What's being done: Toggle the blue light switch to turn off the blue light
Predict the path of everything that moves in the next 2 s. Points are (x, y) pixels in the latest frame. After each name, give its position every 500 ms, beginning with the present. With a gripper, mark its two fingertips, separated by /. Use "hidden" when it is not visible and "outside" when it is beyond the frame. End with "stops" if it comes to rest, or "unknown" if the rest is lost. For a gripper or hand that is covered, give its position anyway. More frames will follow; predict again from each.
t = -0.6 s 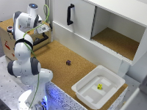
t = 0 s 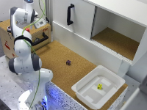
gripper: (32, 26)/(24, 29) (27, 22)/(19, 25) (21, 20)/(13, 23) (18, 18)/(11, 21) (16, 20)/(11, 22)

